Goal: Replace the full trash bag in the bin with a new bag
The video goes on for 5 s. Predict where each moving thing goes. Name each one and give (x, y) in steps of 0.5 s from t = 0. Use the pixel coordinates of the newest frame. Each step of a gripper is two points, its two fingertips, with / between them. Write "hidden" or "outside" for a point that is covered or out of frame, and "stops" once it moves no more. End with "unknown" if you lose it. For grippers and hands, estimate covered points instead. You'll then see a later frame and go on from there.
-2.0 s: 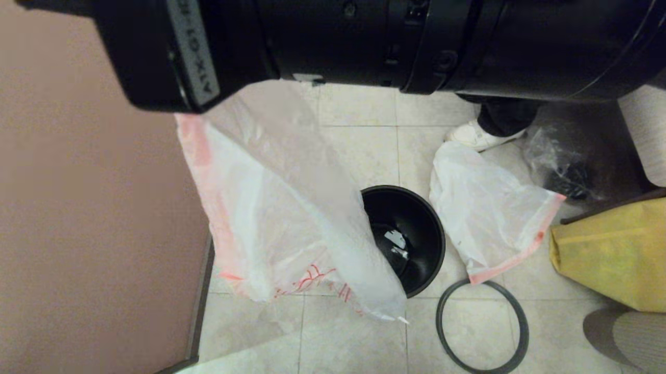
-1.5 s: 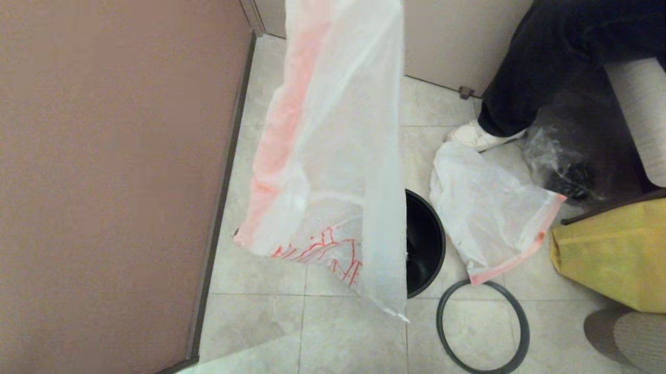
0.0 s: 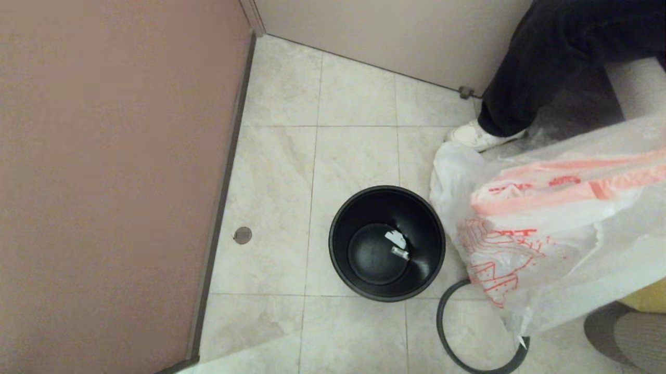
filled white trash bag: (567, 223) (576, 257) (582, 281) (593, 304) (594, 324) (593, 325) (603, 310) (600, 308) (590, 313) stops

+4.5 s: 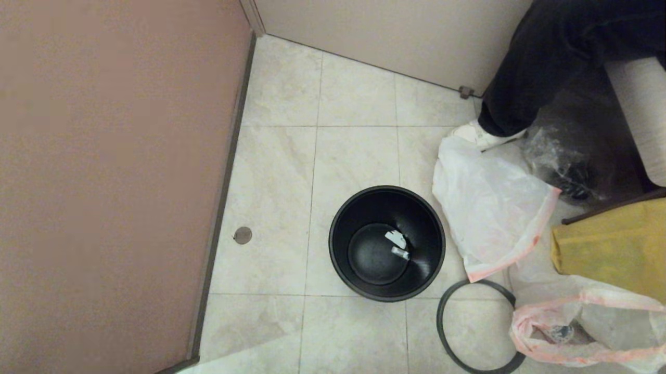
filled white trash bag: (584, 317) (586, 313) (588, 310) (590, 308) (584, 308) (577, 315) (561, 317) (555, 317) stops
robot's right gripper: outside outside outside outside outside outside outside (624, 223)/(625, 223) (548, 200)/(549, 200) (460, 190)/(475, 186) (450, 163)/(476, 150)

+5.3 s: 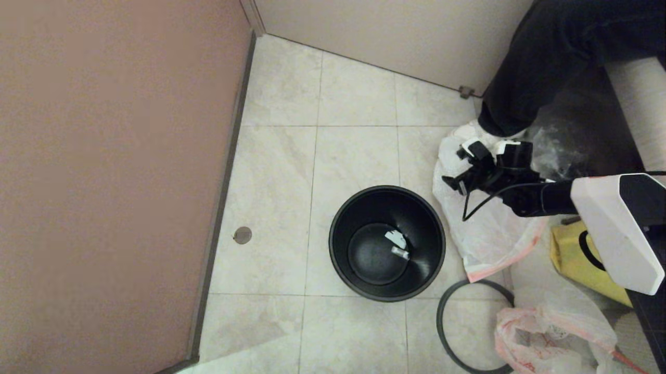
filled white trash bag: (555, 317) (555, 317) (555, 317) (555, 317) (553, 320) (552, 322) hidden (543, 322) (538, 322) (532, 322) (528, 322)
empty white trash bag: (490, 207) (491, 209) (493, 211) (497, 204) (512, 187) (544, 214) (527, 262) (488, 283) (451, 275) (427, 263) (411, 256)
robot's right gripper: (444, 176)/(471, 160) (448, 195)/(473, 178) (464, 197)/(468, 194) (483, 186)/(484, 185) (537, 166)/(538, 165) (624, 236)/(625, 236) (645, 278)/(646, 278) (489, 234)/(490, 234) (390, 212)/(391, 212) (348, 243)/(349, 243) (359, 235)/(359, 235)

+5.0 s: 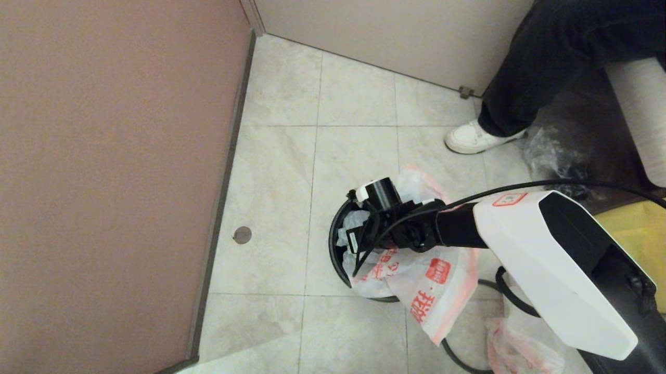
robot's left gripper: outside outside outside outside outside outside outside outside outside outside (5, 255)/(6, 256)
robot's right gripper: (359, 235)/(359, 235) (365, 231)/(366, 230) (356, 239)/(377, 232) (346, 234)/(389, 223) (398, 233)/(432, 228) (631, 314)/(632, 314) outside outside stops

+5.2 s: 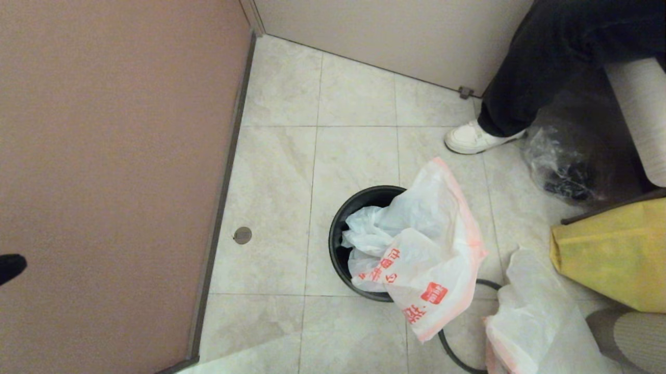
robot's left gripper: (14, 260)/(15, 261) outside outside outside outside outside outside outside outside outside outside

